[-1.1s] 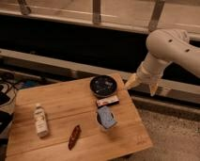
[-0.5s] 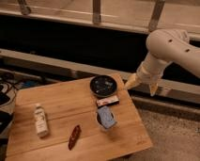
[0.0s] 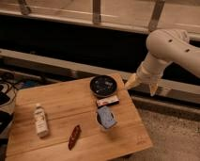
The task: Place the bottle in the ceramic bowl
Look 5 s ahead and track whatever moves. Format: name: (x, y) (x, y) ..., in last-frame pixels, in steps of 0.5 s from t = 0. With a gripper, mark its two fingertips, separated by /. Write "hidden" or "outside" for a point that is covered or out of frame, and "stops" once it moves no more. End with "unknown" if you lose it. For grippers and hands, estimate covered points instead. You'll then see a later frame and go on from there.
robot's right gripper: (126, 89)/(150, 93) (126, 89)/(150, 93) (126, 89)/(150, 93) (123, 89)/(147, 93) (120, 89)/(143, 92) (122, 92)/(132, 93) (118, 91)/(120, 91) (111, 90)/(114, 90) (106, 92)/(109, 92) (103, 92)/(105, 91) (100, 91)/(102, 90)

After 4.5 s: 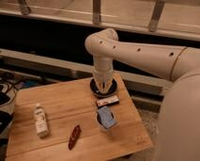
robot's right gripper: (103, 92)/(105, 91) (100, 91)/(102, 90) (100, 90)/(103, 90) (83, 92)/(85, 91) (74, 99)/(75, 99) (71, 101)/(73, 100) (66, 102)/(74, 100) (47, 105)/(67, 98) (44, 109)/(59, 102) (49, 110)/(56, 107) (51, 109)/(53, 109)

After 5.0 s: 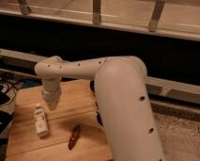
robot's right gripper: (51, 109)/(53, 109) (45, 114)/(55, 110) (29, 117)/(50, 107) (34, 114)/(47, 108) (40, 116)/(50, 110) (31, 118)/(54, 106) (27, 121)/(53, 107) (27, 129)/(51, 113) (34, 125)/(48, 117) (39, 122)/(41, 121) (40, 119)/(42, 118)

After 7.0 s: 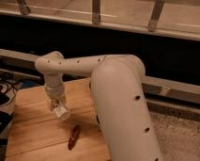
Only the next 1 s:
white plastic bottle: (59, 109) (58, 111) (72, 109)
robot's right gripper: (57, 107)/(59, 106) (56, 109)/(58, 108) (69, 106)/(71, 105)

